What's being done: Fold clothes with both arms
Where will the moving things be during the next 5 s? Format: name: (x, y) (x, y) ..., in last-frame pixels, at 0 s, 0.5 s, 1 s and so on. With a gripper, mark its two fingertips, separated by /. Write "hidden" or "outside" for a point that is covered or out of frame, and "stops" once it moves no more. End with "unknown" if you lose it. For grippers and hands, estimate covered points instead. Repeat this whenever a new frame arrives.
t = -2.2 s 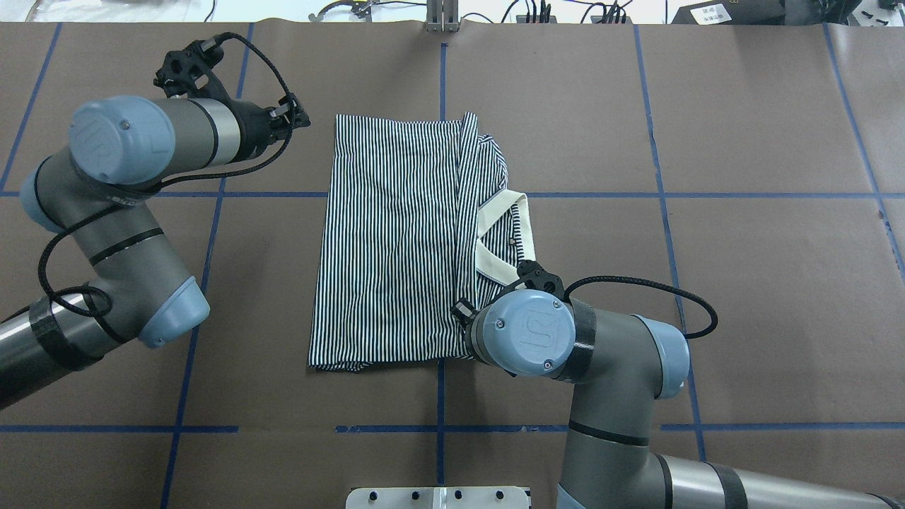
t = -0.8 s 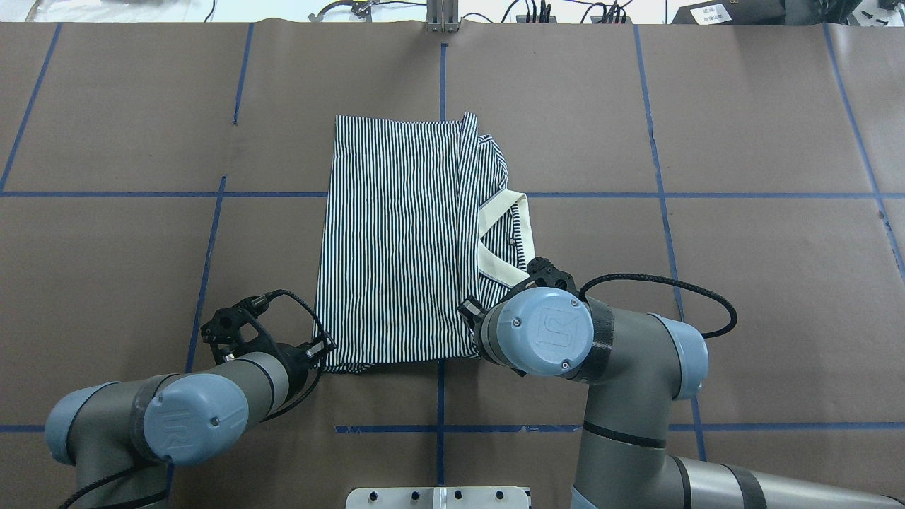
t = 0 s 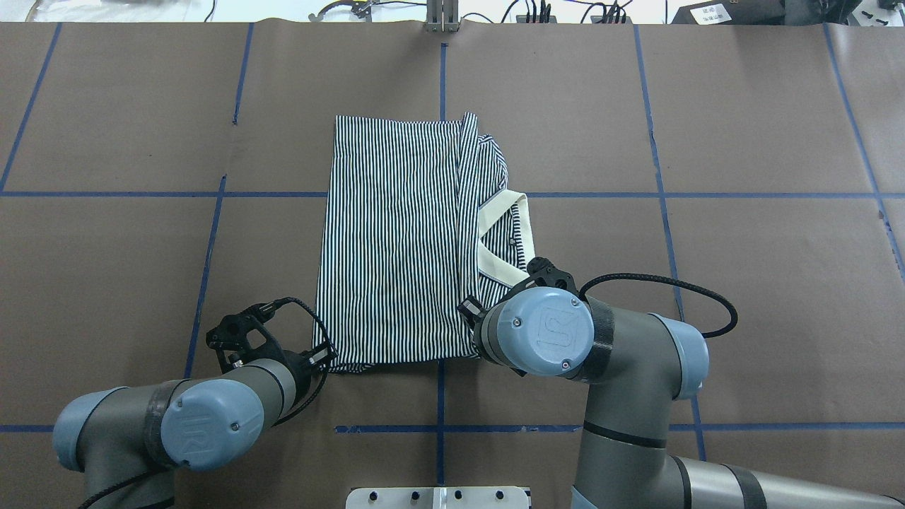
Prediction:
striped shirt with white collar: (412, 243) (412, 243) (415, 246) (424, 255) (434, 263) (438, 236) (438, 231) (438, 221) (438, 213) stops
robot's left gripper: (309, 361)/(322, 353) (305, 369)/(322, 359) (324, 366)/(324, 366) (330, 362)/(330, 362) (321, 350)/(321, 350) (324, 244)/(324, 244) (325, 190)/(326, 190) (331, 147)/(340, 144) (305, 132)/(351, 120) (190, 92)/(244, 97) outside
robot's right gripper: (483, 336)/(485, 338) (483, 336)/(485, 338) (484, 336)/(486, 338) (490, 339)/(492, 341) (525, 352)/(527, 354) (522, 247)/(524, 249) (503, 182)/(505, 183) (492, 128)/(501, 135) (498, 93)/(539, 119) (620, 89)/(668, 108) (830, 73)/(883, 79)

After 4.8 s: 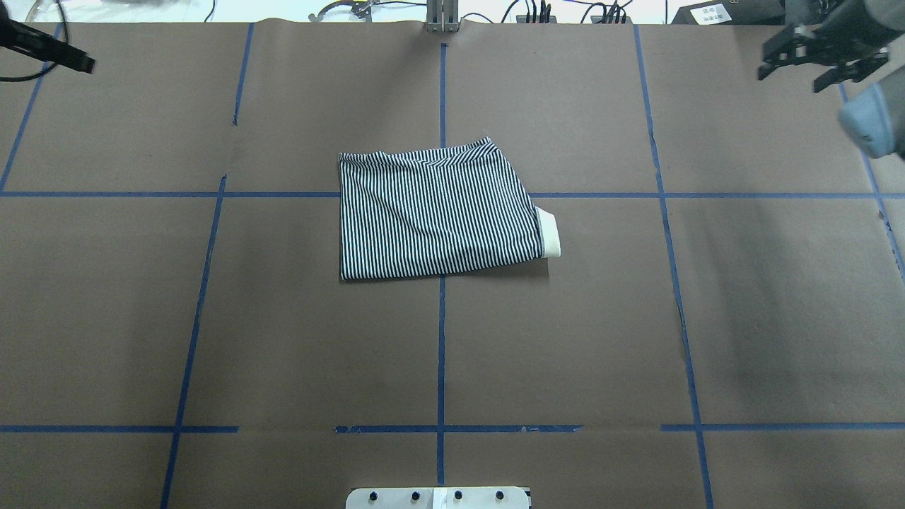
robot's left gripper: (27, 45)/(82, 66) outside outside outside outside outside outside outside outside outside outside
robot's right gripper: (766, 75)/(818, 86) outside outside outside outside outside outside outside outside outside outside

